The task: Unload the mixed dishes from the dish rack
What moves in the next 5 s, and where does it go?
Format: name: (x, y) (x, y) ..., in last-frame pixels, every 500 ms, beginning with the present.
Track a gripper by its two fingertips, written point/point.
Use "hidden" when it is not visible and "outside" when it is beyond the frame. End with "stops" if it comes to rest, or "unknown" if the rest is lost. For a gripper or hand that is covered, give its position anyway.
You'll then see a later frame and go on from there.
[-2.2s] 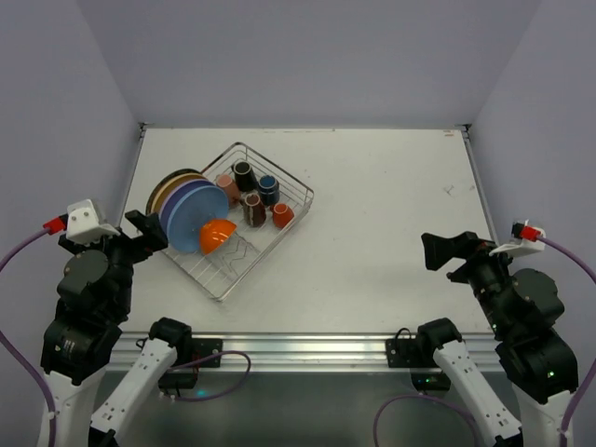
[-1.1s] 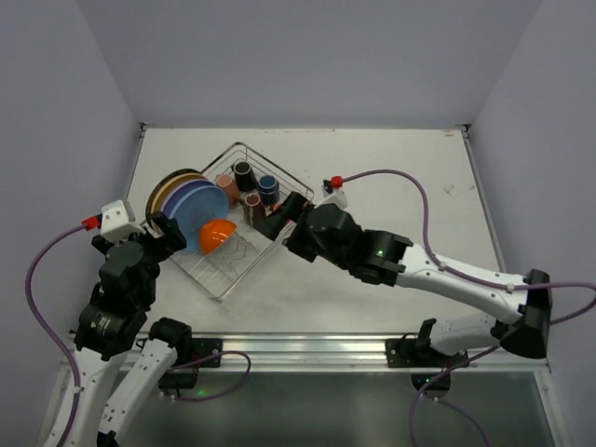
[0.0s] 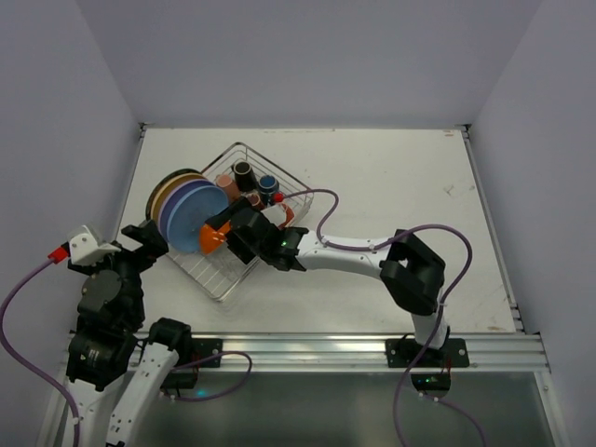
robot's left gripper: (116, 240)/(150, 220) (114, 241)/(147, 221) (115, 241)/(149, 221) (118, 238)/(152, 219) (122, 235)/(156, 217) (123, 235)/(157, 217) (124, 234)/(158, 217) (124, 234)/(158, 217) stops
robot's right gripper: (209, 220)/(230, 243) (204, 213)/(221, 237) (212, 218)/(230, 242) (212, 222)/(231, 245) (208, 221)/(226, 243) (202, 216)/(219, 235) (200, 216)/(216, 233) (198, 219)/(212, 232) stops

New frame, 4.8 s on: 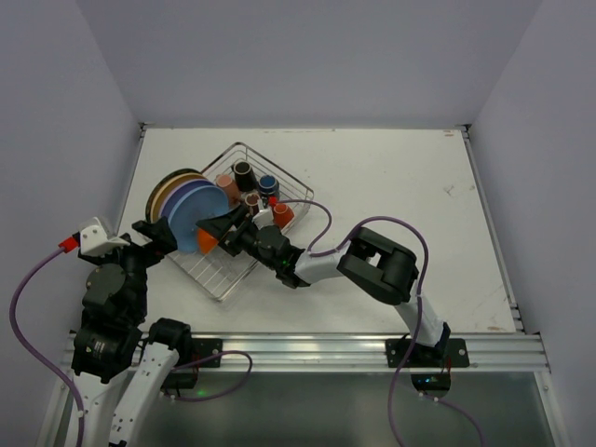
orange bowl with white inside: (213, 236) (211, 234) (210, 230) (208, 230) (205, 230) (201, 230) (206, 224) (276, 212) (341, 184) (370, 175) (374, 194)
robot's left gripper: (128, 232)/(163, 216) (128, 232)/(163, 216) (129, 232)/(163, 216) (129, 232)/(163, 216) (129, 232)/(163, 216) (127, 233)/(162, 217) (124, 234)/(158, 218) (120, 236)/(154, 219) (120, 236)/(154, 219) (133, 230)/(168, 215) (141, 226)/(176, 213)
robot's right gripper: (198, 222)/(209, 233) (198, 221)/(207, 232) (199, 219)/(206, 229) (201, 222)/(205, 228) (201, 224)/(202, 226) (200, 222)/(200, 223) (200, 218)/(201, 219) (264, 205)/(264, 205) (330, 178)/(331, 179) (347, 176)/(349, 176) (358, 201)/(360, 201)

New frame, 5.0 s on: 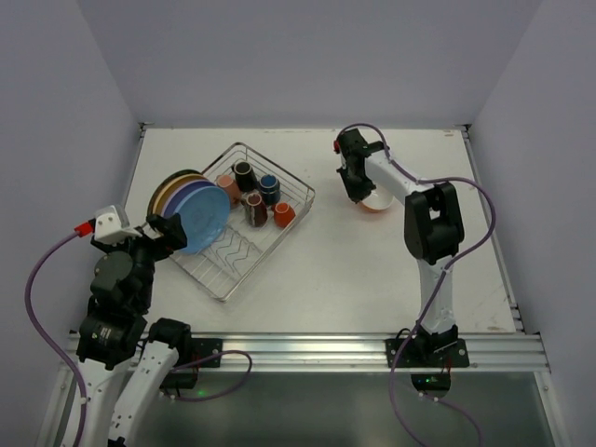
blue plate: (199, 220) (199, 220) (199, 220) (199, 220) (199, 220) (200, 220) (201, 220) (203, 219) (204, 216) (207, 208) (210, 200)
robot's left gripper: (141, 226)/(176, 214) (142, 226)/(177, 213) (144, 211)/(181, 199) (169, 195)/(206, 193) (169, 202)/(205, 203) (180, 207)/(203, 209) (183, 206)/(195, 209) (187, 204)/(196, 208) (188, 202)/(195, 205) (186, 195)/(193, 198) (190, 184)/(195, 185)
robot's right gripper: (357, 201)/(359, 200) (351, 197)/(361, 193) (352, 187)/(384, 180) (350, 220)/(382, 211) (343, 229)/(371, 214) (343, 228)/(371, 213) (345, 229)/(373, 212) (343, 234)/(369, 214) stops

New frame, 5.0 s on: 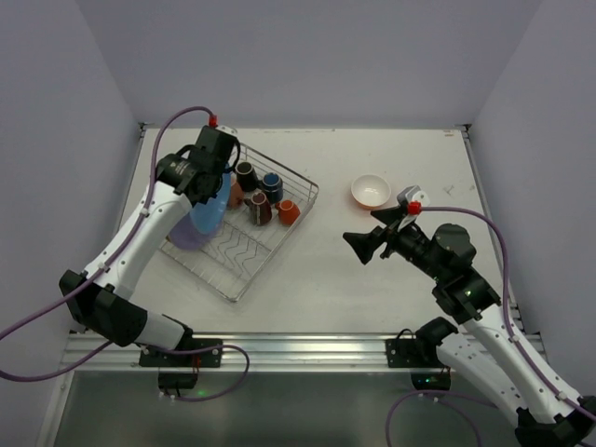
blue plate: (210, 199) (251, 201) (287, 205) (299, 215) (306, 214) (363, 193) (421, 172) (461, 171) (444, 184) (434, 188) (432, 187)
robot's left gripper: (192, 184)/(196, 185) (194, 181)/(199, 182) (262, 207)/(265, 208) (270, 213)/(273, 214) (267, 215)/(270, 216) (237, 198)/(265, 203) (190, 208)/(226, 210) (180, 220)/(217, 220) (182, 220)/(218, 221) (173, 220)/(210, 217) (164, 186)/(205, 185)
robot's right gripper: (344, 233)/(370, 212) (343, 230)/(369, 213) (331, 230)/(351, 217) (332, 216)/(342, 211) (327, 214)/(328, 214) (357, 201)/(358, 201) (449, 192)/(449, 193) (469, 197)/(469, 199) (449, 212)/(449, 213) (443, 196)/(445, 215) (442, 192)/(447, 222)

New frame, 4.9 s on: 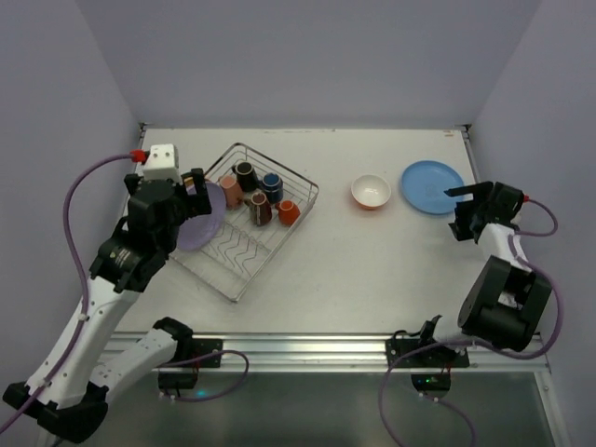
purple plate: (196, 216) (196, 216) (196, 216) (196, 216) (198, 216) (199, 216) (199, 215) hidden (249, 180) (286, 205) (304, 219)
robot's left gripper: (161, 190)/(202, 187) (177, 193)/(213, 201) (173, 195)/(208, 205) (176, 200)/(202, 208) (177, 200)/(191, 205) (176, 202)/(179, 204) (177, 200)/(179, 202) (171, 189)/(173, 189) (191, 184)/(193, 185) (262, 214)/(264, 214) (272, 222)/(273, 223)
robot's right gripper: (446, 192)/(450, 222) (396, 185)/(416, 194) (386, 200)/(406, 206) (387, 199)/(406, 205) (387, 200)/(407, 205) (386, 200)/(406, 205) (383, 201)/(402, 205) (382, 203)/(399, 207) (381, 203)/(397, 206) (344, 218)/(358, 211) (330, 215)/(342, 211)

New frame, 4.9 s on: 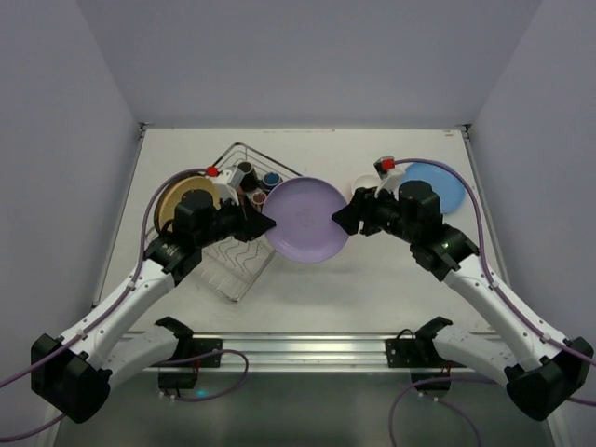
purple plate: (305, 220) (312, 213) (357, 192) (439, 171) (445, 171) (439, 178) (433, 184) stops
robot's left gripper: (273, 222)/(274, 222) (265, 222)/(267, 222) (243, 216)/(271, 219) (193, 216)/(227, 220) (194, 228)/(228, 231) (194, 227)/(228, 231) (195, 228)/(229, 231) (191, 227)/(226, 229) (177, 215)/(214, 214) (170, 188)/(207, 191) (172, 184)/(203, 191)
robot's right gripper: (334, 216)/(349, 211) (330, 211)/(333, 211) (357, 202)/(360, 202) (456, 199)/(457, 202) (455, 194)/(455, 197) (451, 199)/(452, 202) (443, 197)/(447, 210) (441, 187)/(454, 214) (412, 177)/(434, 197) (391, 191)/(413, 204) (389, 192)/(411, 204)

